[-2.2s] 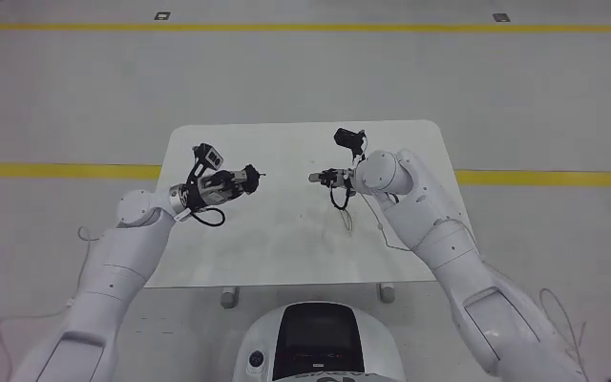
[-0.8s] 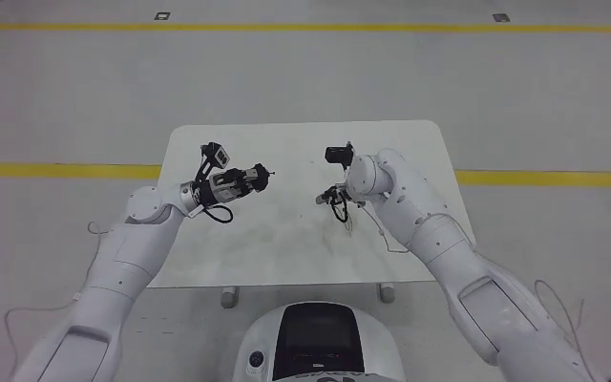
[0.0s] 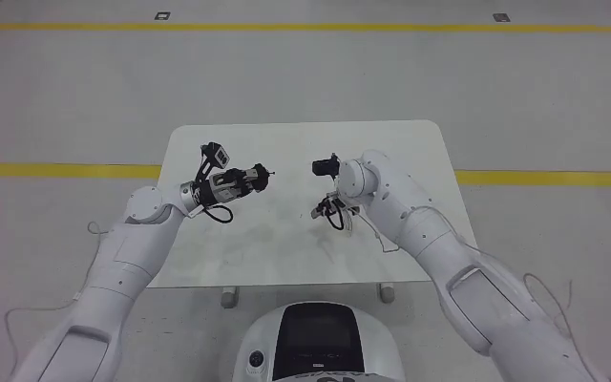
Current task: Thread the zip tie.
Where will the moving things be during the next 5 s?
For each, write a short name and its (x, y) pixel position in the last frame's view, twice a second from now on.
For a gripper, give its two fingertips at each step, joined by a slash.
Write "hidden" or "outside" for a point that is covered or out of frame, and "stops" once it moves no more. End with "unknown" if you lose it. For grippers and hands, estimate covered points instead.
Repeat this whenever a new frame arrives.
robot's right gripper: (309, 217)/(352, 208) (312, 214)/(354, 204) (333, 213)/(339, 212) (335, 218)/(339, 217) (334, 216)/(343, 214) (337, 217)/(346, 215) (336, 220)/(346, 217) (337, 221)/(343, 219) (338, 220)/(342, 219) (340, 215)/(340, 215) (339, 209)/(339, 209)

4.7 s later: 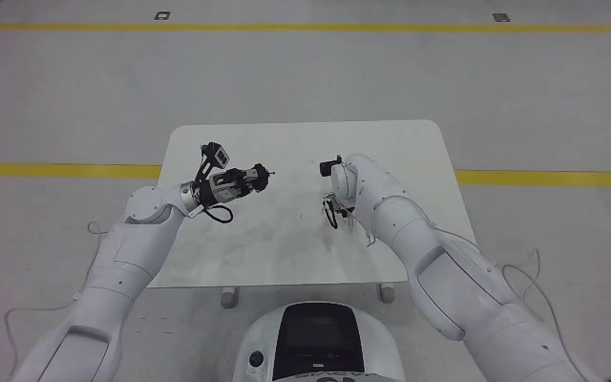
long black zip tie: hidden hidden (331, 193) (323, 183) (315, 173) (306, 165) (300, 161) (304, 161) (306, 162) (303, 164) (300, 165)
short black zip tie: (269, 173) (269, 173) (270, 173) (275, 173) (280, 173) (287, 175) (294, 179) stops
robot's left gripper: (268, 172)/(268, 172) (268, 172)/(268, 172) (268, 172)/(268, 172) (268, 172)/(268, 172) (279, 176)/(279, 176) (285, 174)/(284, 174) (292, 179)/(292, 179) stops
robot's right gripper: (339, 212)/(339, 212) (338, 209)/(339, 209) (326, 200)/(327, 200) (317, 191)/(317, 191) (308, 166)/(308, 166) (305, 164)/(305, 164) (298, 159)/(298, 159) (305, 155)/(305, 155) (305, 158)/(306, 158) (306, 158)/(306, 158) (298, 163)/(298, 163)

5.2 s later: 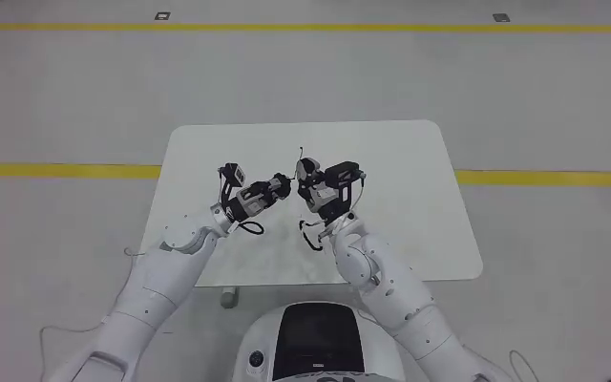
long black zip tie: (298, 166) (299, 167) (297, 169) (298, 170) (298, 170) (298, 171) (294, 172) (290, 171) (283, 167) (275, 163) (273, 159)
short black zip tie: (290, 179) (290, 179) (290, 179) (290, 179) (290, 179) (290, 179) (289, 179) (285, 180) (278, 179) (271, 176) (271, 173)
robot's left gripper: (288, 179)/(288, 179) (288, 179)/(288, 179) (288, 179)/(288, 179) (288, 179)/(288, 179) (288, 179)/(288, 179) (288, 179)/(288, 179) (288, 179)/(288, 179) (286, 178)/(286, 178) (283, 184)/(283, 184) (270, 176)/(270, 176) (265, 169)/(265, 169)
robot's right gripper: (297, 162)/(298, 162) (299, 164)/(299, 164) (296, 167)/(296, 167) (297, 168)/(298, 168) (296, 170)/(297, 170) (295, 172)/(296, 172) (285, 178)/(317, 165) (287, 181)/(334, 158) (288, 188)/(336, 151) (288, 193)/(334, 153) (280, 199)/(325, 158)

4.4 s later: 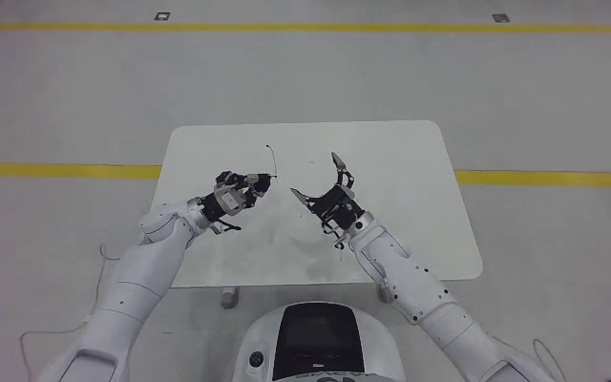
long black zip tie: (275, 163) (273, 160) (272, 156) (270, 153) (270, 153) (269, 154) (265, 155) (268, 160) (272, 163) (275, 164) (277, 165)
robot's right gripper: (288, 192)/(335, 153) (282, 198)/(328, 157) (275, 202)/(320, 157) (273, 191)/(295, 168) (274, 180)/(283, 170) (273, 173)/(279, 167) (277, 168)/(278, 168) (284, 169)/(284, 168) (287, 169)/(288, 169) (290, 169)/(291, 169) (294, 169)/(294, 169)

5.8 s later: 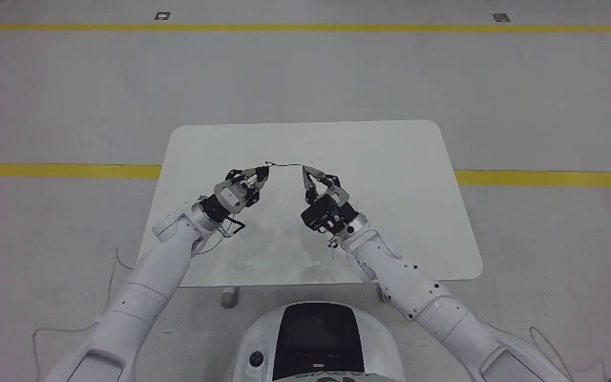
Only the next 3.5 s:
long black zip tie: (285, 164) (289, 166) (293, 168) (289, 171) (279, 175) (268, 180) (276, 180) (276, 181)
robot's right gripper: (303, 167)/(303, 166) (307, 168)/(308, 168) (309, 171)/(309, 171) (313, 173)/(316, 171) (305, 199)/(349, 163) (318, 195)/(362, 158) (329, 183)/(378, 151) (330, 183)/(378, 151)

